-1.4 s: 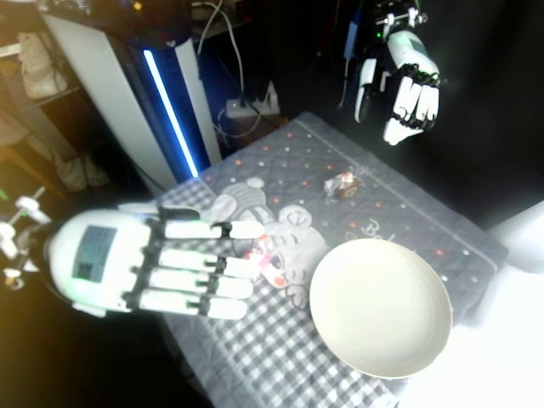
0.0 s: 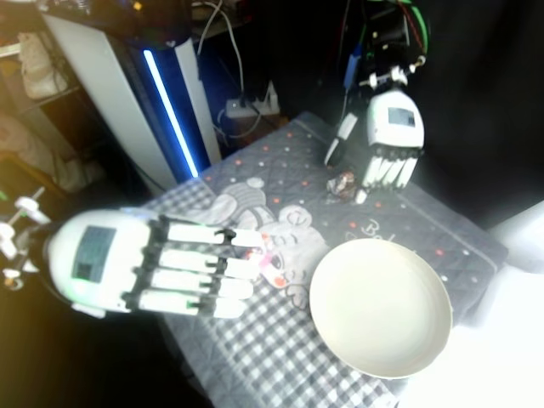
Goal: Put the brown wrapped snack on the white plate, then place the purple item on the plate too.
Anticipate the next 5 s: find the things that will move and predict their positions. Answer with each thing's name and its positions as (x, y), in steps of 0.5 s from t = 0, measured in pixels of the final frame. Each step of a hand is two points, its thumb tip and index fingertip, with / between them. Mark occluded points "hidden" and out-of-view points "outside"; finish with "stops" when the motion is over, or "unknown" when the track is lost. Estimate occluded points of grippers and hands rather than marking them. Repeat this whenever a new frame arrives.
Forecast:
brown wrapped snack: (344, 184) (362, 194) (380, 203) (385, 224) (383, 254) (381, 284) (381, 290) stops
left robot hand: (196, 225)/(260, 239) (200, 226)/(262, 242) (205, 227)/(264, 245) (206, 227)/(265, 247) (206, 227)/(265, 248) (205, 227)/(265, 250) (250, 207)/(313, 228) (250, 202)/(315, 219) (249, 218)/(299, 231) (252, 238)/(282, 248) (258, 264)/(277, 269)
right robot hand: (328, 164)/(360, 201) (347, 185)/(375, 212) (366, 205)/(391, 223) (367, 198)/(396, 216) (355, 172)/(392, 196) (343, 145)/(388, 176) (342, 133)/(389, 166) (339, 130)/(385, 164) stops

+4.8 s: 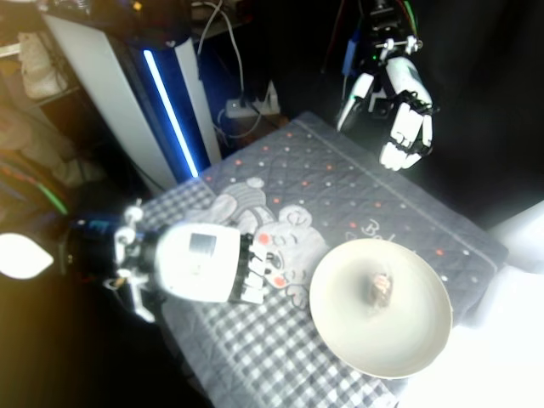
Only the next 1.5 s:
left robot hand: (253, 250)/(272, 258) (283, 278)/(303, 281) (359, 268)/(399, 271) (332, 217)/(443, 249)
right robot hand: (339, 130)/(383, 162) (336, 136)/(377, 168) (334, 141)/(374, 174) (332, 140)/(372, 174)

